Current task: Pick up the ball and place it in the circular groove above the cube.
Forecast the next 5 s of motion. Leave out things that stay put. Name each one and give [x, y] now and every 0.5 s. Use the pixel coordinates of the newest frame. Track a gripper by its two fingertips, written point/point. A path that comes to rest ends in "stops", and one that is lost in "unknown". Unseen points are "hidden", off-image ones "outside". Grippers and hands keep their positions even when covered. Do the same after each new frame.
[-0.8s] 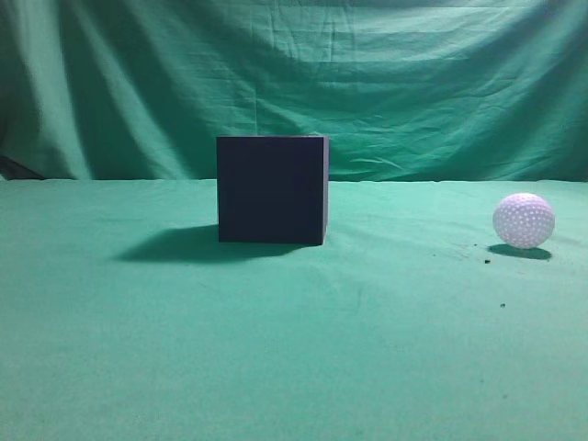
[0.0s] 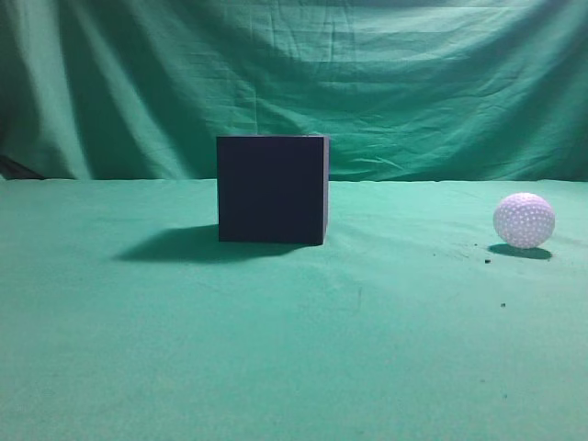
white dimpled ball: [524, 220] [524, 220] [524, 220] [524, 220] [523, 220] [522, 220] [520, 220] [492, 154] [321, 56] [286, 99] [279, 124]
robot's right gripper: outside outside outside outside [563, 101]/[563, 101] [497, 215]/[567, 204] [478, 240]/[525, 231] [467, 187]/[500, 183] [291, 49]/[323, 53] [256, 107]/[288, 111] [237, 101]/[296, 109]

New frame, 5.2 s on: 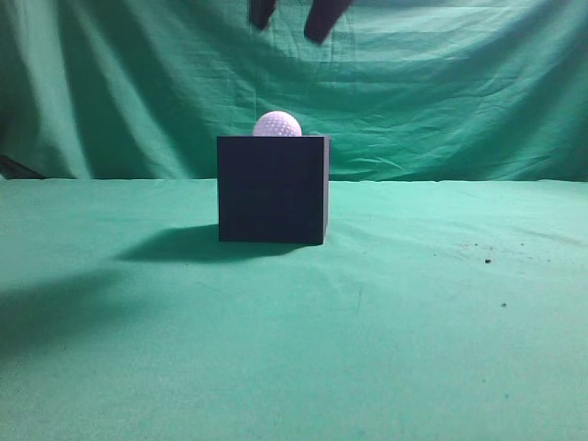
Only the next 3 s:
robot's right gripper: [259, 27]/[300, 37] outside outside stops

